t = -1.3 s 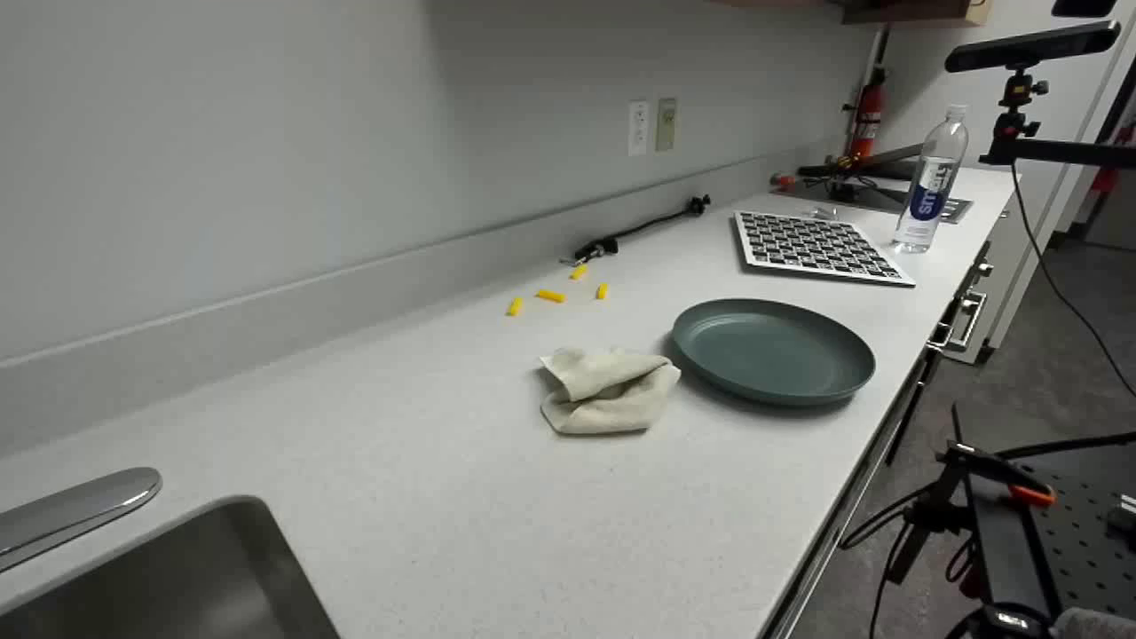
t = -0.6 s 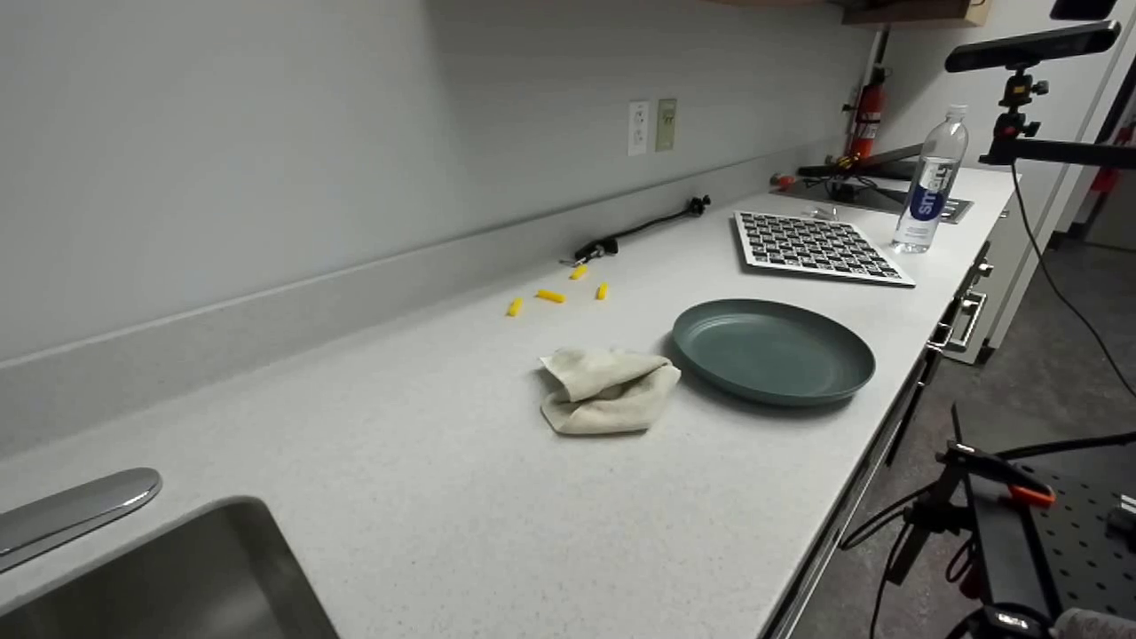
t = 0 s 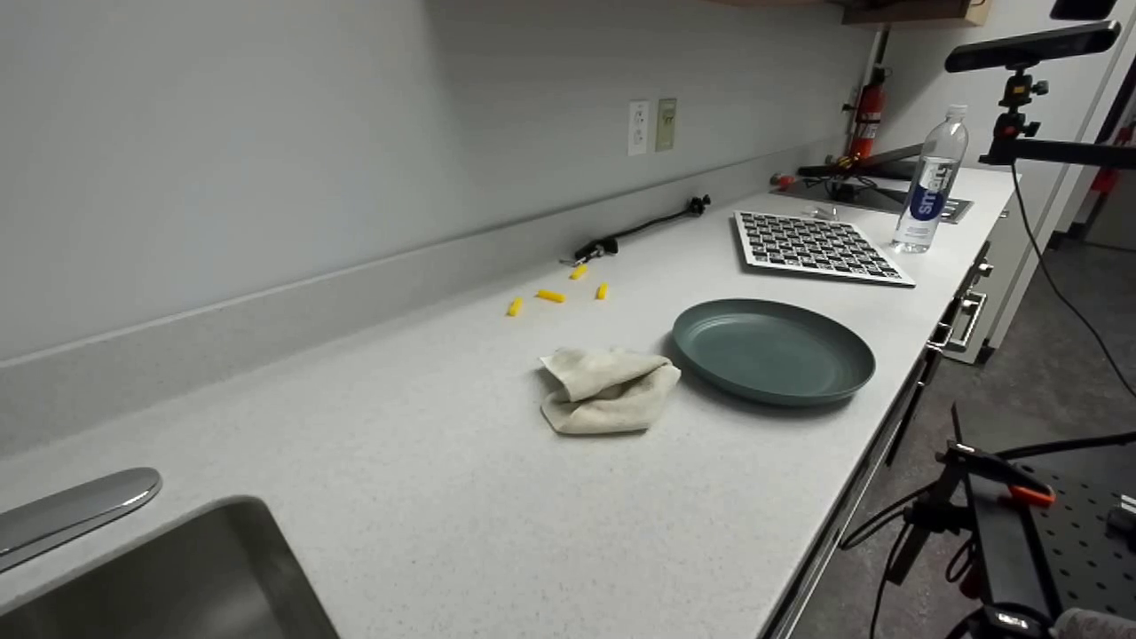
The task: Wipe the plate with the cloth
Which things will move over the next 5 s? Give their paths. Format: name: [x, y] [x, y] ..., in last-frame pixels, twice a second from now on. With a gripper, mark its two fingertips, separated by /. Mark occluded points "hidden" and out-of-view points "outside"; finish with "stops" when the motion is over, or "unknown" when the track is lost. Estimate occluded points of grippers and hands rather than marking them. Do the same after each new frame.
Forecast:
gripper: [1078, 14]/outside [1047, 51]/outside [924, 146]/[979, 180] [848, 204]/[868, 247] [849, 218]/[868, 262] [752, 237]/[744, 278] [672, 267]/[654, 306] [648, 306]/[627, 346] [652, 314]/[631, 355] [636, 346]/[616, 389] [613, 367]/[597, 413]

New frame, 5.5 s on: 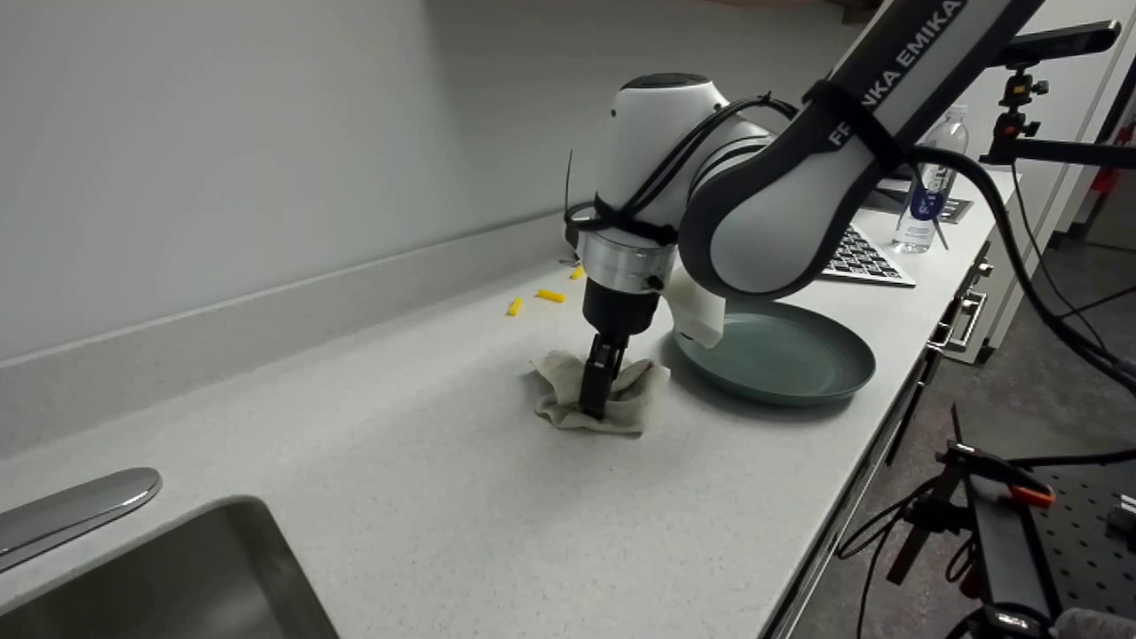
off-white cloth: [600, 392] [603, 384] [655, 360] [711, 334] [767, 309] [777, 311] [787, 312] [769, 324] [747, 337] [735, 350] [765, 354]
gripper: [605, 380]/[592, 417] [601, 389]/[596, 400] [634, 375]/[630, 383] [710, 331]/[708, 338] [757, 314]/[753, 321] [759, 314]/[756, 321] [780, 317]/[777, 323] [747, 317]/[742, 323] [727, 342]/[722, 348] [724, 356]/[721, 362] [756, 367]/[753, 373]

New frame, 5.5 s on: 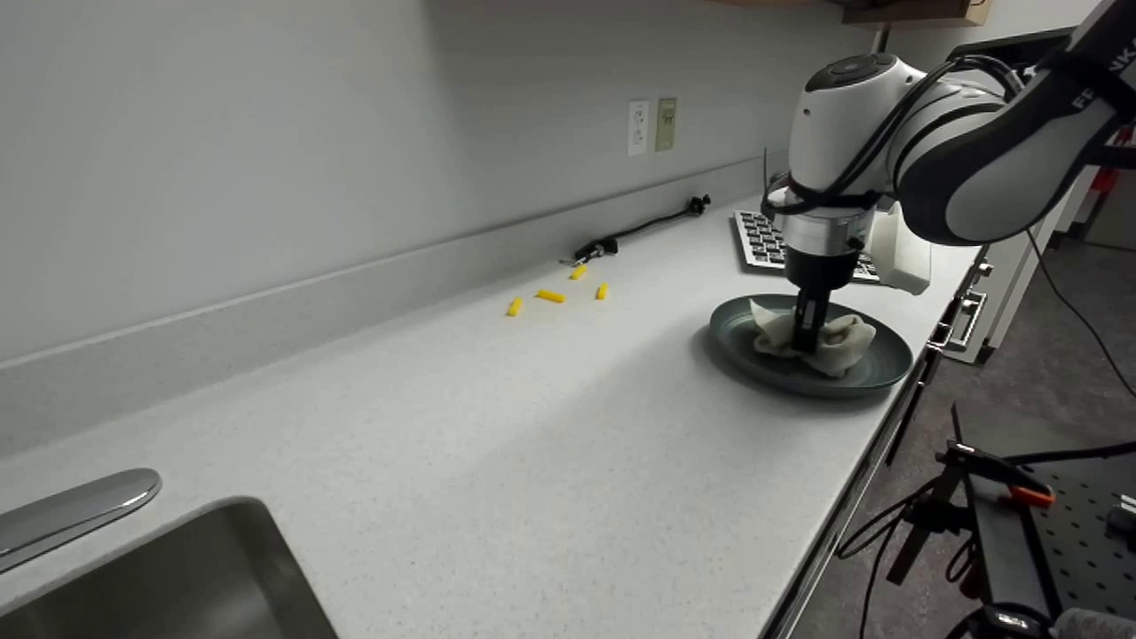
off-white cloth: [813, 337] [821, 334] [793, 341] [739, 350] [690, 357] [658, 354] [703, 328] [718, 333] [689, 342] [663, 349] [647, 360]
dark green plate: [811, 344] [811, 345] [799, 348] [775, 352] [733, 360] [699, 366] [699, 359] [692, 360] [685, 364] stops
gripper: [804, 343]/[803, 351] [814, 337]/[811, 345] [788, 349]/[783, 356] [728, 358]/[723, 364] [668, 366]/[663, 372] [649, 360]/[645, 367] [706, 315]/[703, 322] [717, 341]/[714, 348] [683, 349]/[679, 355] [653, 343]/[648, 348] [644, 363]/[638, 367]

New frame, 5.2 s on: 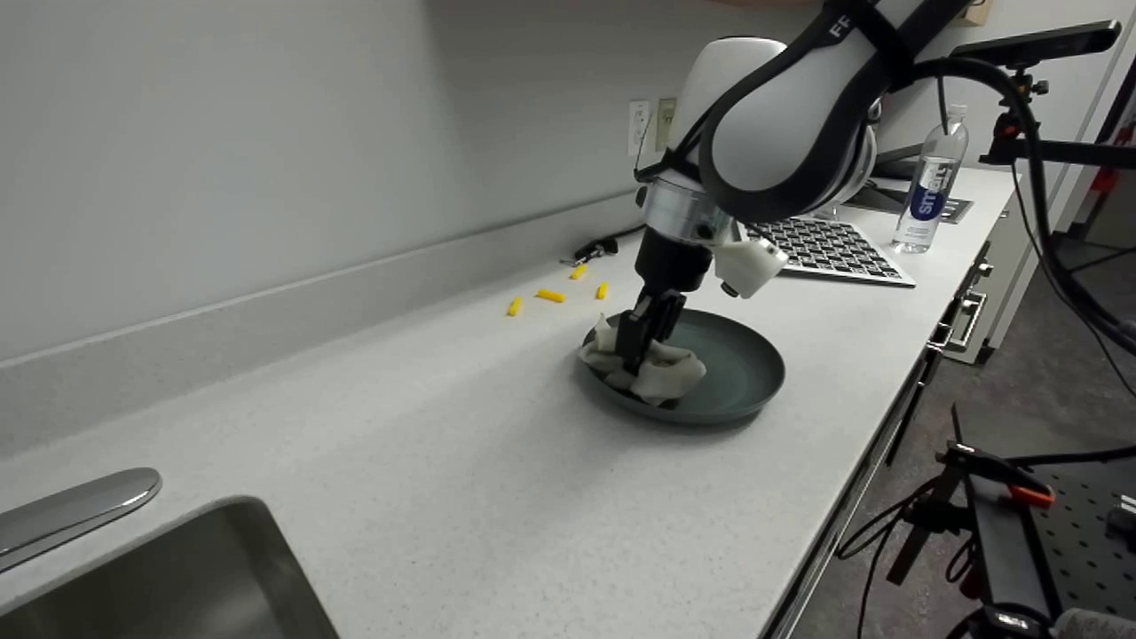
off-white cloth: [641, 364] [686, 367] [731, 338] [720, 316] [692, 334] [630, 340] [566, 334] [534, 409] [529, 418] stops
dark green plate: [683, 366] [686, 364] [718, 342] [722, 339] [722, 339] [699, 349] [680, 357] stops
gripper: [637, 371]/[631, 376] [684, 379]/[679, 384] [730, 345]/[726, 351] [719, 314]/[714, 320] [687, 337]/[682, 343] [632, 353]/[626, 359] [560, 337]/[554, 343] [549, 303]/[530, 324] [589, 279]/[562, 313] [689, 263]/[674, 300] [771, 165]/[760, 204]

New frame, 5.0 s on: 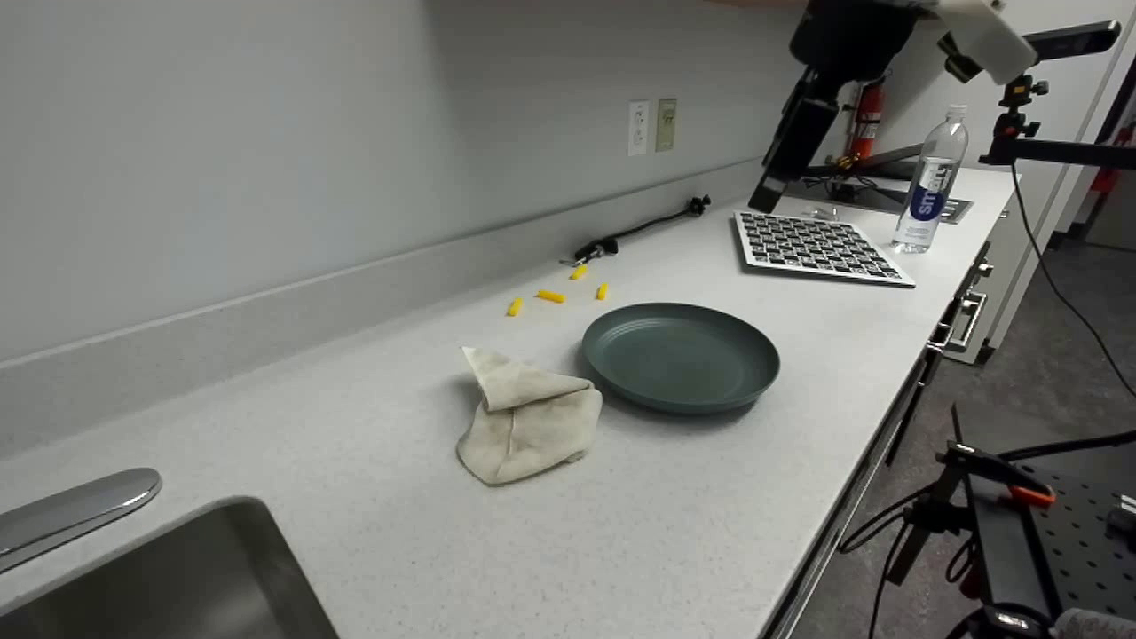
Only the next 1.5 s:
gripper: [771, 165]/[760, 204] [792, 140]/[779, 178] stops

